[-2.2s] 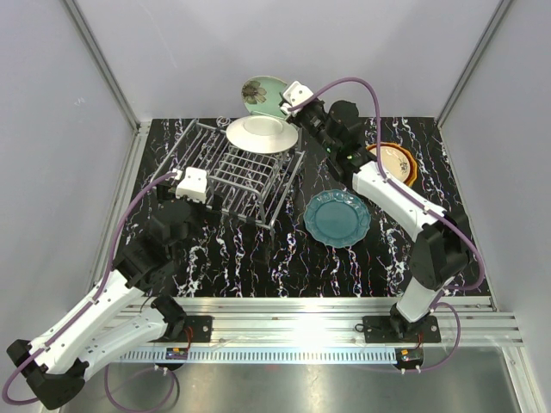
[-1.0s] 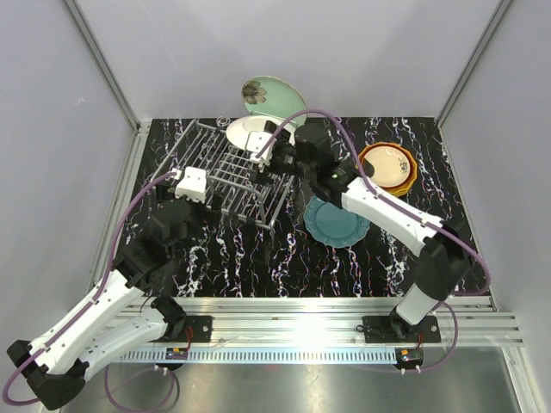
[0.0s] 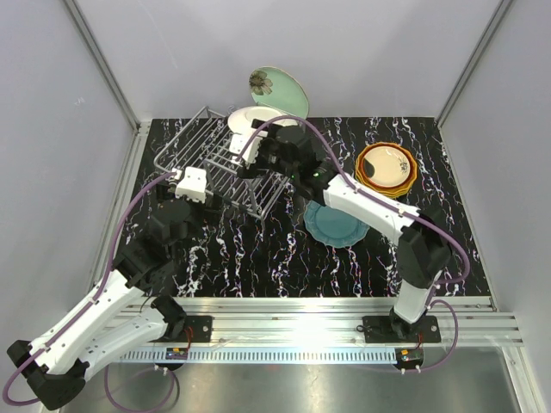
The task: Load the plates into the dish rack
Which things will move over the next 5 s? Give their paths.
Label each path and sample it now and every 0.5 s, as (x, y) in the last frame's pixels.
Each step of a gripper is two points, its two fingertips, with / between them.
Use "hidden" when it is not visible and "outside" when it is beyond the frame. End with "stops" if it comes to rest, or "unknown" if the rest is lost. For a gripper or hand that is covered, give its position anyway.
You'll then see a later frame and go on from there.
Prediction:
white plate with patterned teal rim: (262, 124) (262, 123) (263, 119) (266, 115) hidden (273, 102) stops
robot's left gripper: (179, 190)/(215, 197) (179, 190)/(214, 197) (179, 190)/(214, 197) (179, 190)/(214, 197) (179, 190)/(214, 197) (179, 190)/(214, 197) (180, 190)/(215, 197) (181, 190)/(216, 197) (169, 182)/(204, 180) (176, 186)/(205, 183) (187, 176)/(214, 176)
robot's right gripper: (245, 159)/(254, 128) (246, 152)/(255, 120) (247, 143)/(256, 113) (257, 118)/(270, 89) (271, 95)/(289, 69) (279, 84)/(300, 60) (278, 88)/(299, 63) (278, 80)/(304, 55) (305, 103)/(339, 81) (319, 152)/(350, 134) (325, 168)/(354, 151)

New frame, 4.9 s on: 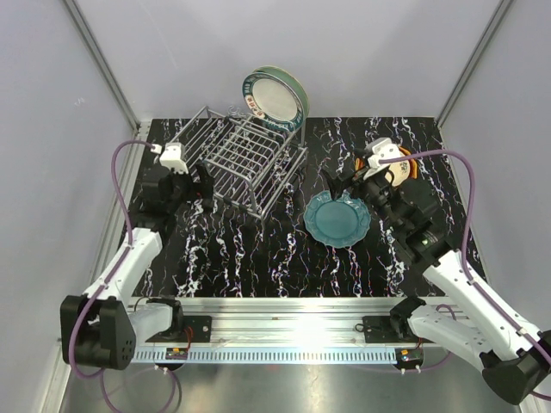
white plate with patterned teal rim: (273, 102) (273, 102) (273, 103) (273, 104) (271, 107) (269, 112) stops
light green floral plate: (279, 94) (279, 94) (279, 94) (279, 96) (277, 100) (275, 104) stops
metal wire dish rack: (234, 162) (234, 162) (235, 162) (235, 164) (234, 169) (232, 173) stops
robot's left gripper: (185, 178)/(213, 178) (198, 168)/(217, 169) (210, 172)/(214, 172) (211, 176)/(214, 176) (213, 182)/(216, 182) (209, 189)/(212, 189) (209, 193)/(212, 193) (206, 196)/(218, 196) (200, 199)/(220, 199) (191, 203)/(220, 205) (167, 201)/(200, 200)
robot's right gripper: (324, 167)/(354, 150) (327, 169)/(357, 152) (331, 169)/(362, 152) (332, 169)/(363, 152) (332, 169)/(363, 153) (331, 170)/(362, 153) (329, 170)/(360, 154) (329, 171)/(359, 154) (327, 174)/(357, 157) (329, 177)/(359, 161) (360, 178)/(390, 185)

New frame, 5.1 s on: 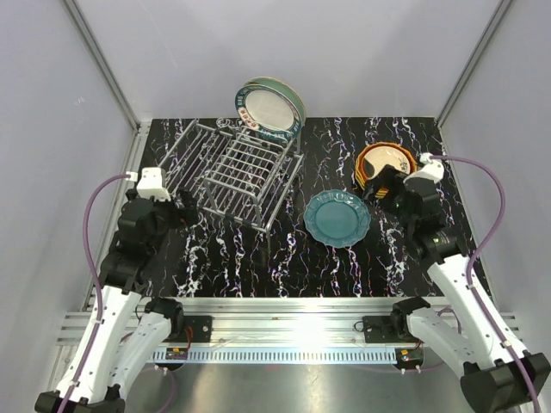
robot's left gripper: (162, 200)/(195, 198) (154, 193)/(188, 190) (149, 194)/(184, 190) stops
robot's right gripper: (368, 183)/(395, 194) (359, 211)/(378, 230) (354, 222)/(369, 241) (351, 220)/(363, 236) (352, 219)/(361, 232) (352, 222)/(358, 230) (354, 225)/(357, 229) (354, 225)/(356, 228) (356, 222)/(357, 224) stops

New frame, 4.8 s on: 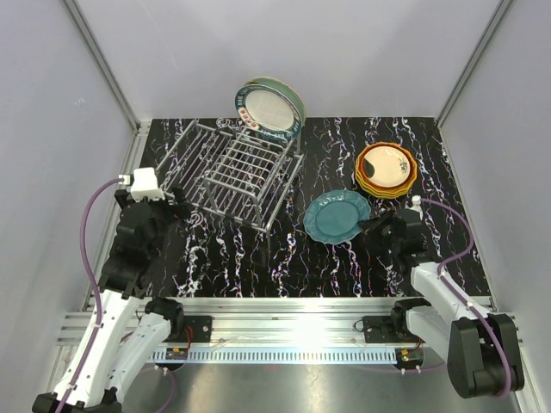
teal scalloped plate: (337, 217) (334, 220) (334, 216) (335, 212) (334, 208) (329, 213) (324, 230) (321, 240) (319, 242) (318, 247) (316, 252)
robot's left gripper: (147, 195)/(182, 191) (146, 195)/(182, 191) (146, 195)/(182, 191) (147, 195)/(182, 191) (151, 196)/(186, 193) (169, 195)/(202, 197) (196, 205)/(223, 211) (231, 236)/(248, 243) (268, 269)/(285, 280) (273, 269)/(286, 274) (278, 260)/(297, 265)
robot's right gripper: (359, 223)/(360, 224) (357, 222)/(358, 223) (359, 212)/(360, 213) (361, 204)/(362, 204) (359, 198)/(360, 198) (342, 193)/(343, 193) (337, 211)/(338, 210) (338, 218)/(339, 218) (340, 226)/(342, 226) (342, 241)/(343, 242) (343, 246)/(344, 247)

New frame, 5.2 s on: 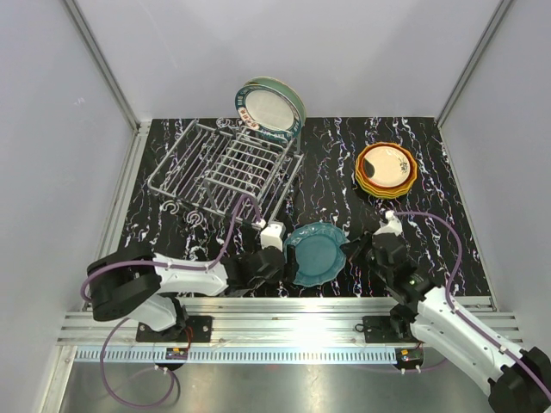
teal scalloped plate: (316, 254) (317, 255) (318, 256) (316, 255) (315, 254) (315, 251) (314, 247) (314, 244) (316, 245) (317, 237) (320, 229)
robot's left gripper: (278, 261)/(298, 265) (282, 259)/(297, 262) (284, 257)/(299, 258) (284, 255)/(298, 257) (283, 254)/(296, 256) (282, 253)/(296, 254) (283, 252)/(296, 253) (282, 253)/(303, 256) (282, 266)/(307, 274) (279, 246)/(305, 258) (259, 227)/(288, 241)
robot's right gripper: (343, 247)/(344, 247) (342, 246)/(344, 247) (339, 257)/(345, 260) (335, 255)/(344, 259) (334, 251)/(341, 256) (334, 251)/(338, 254) (329, 245)/(334, 248) (328, 239)/(332, 241) (330, 242)/(334, 243) (334, 227)/(337, 227) (337, 218)/(340, 218)

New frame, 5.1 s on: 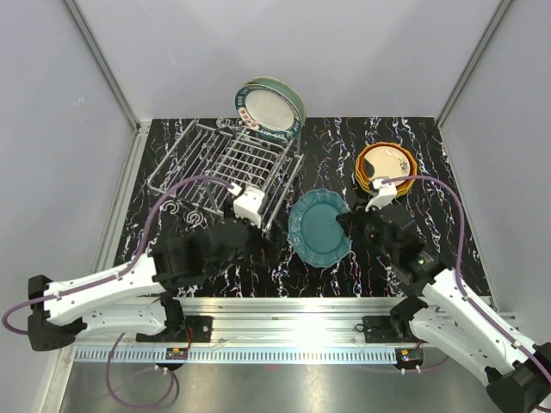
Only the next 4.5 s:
teal scalloped plate: (320, 228) (325, 194) (320, 163) (314, 142) (308, 135) (301, 131) (293, 126) (284, 122) (277, 120) (271, 119)
robot's left gripper: (255, 219)/(286, 233) (206, 170)/(243, 181) (178, 175)/(215, 181) (172, 177)/(209, 181) stops
robot's right gripper: (338, 216)/(342, 216) (343, 181)/(347, 180) (328, 144)/(332, 141) (321, 125)/(324, 122) (311, 120)/(314, 116) (303, 114)/(306, 110) (294, 110)/(297, 107) (285, 106)/(287, 102) (276, 104)/(279, 100) (271, 103)/(274, 100)

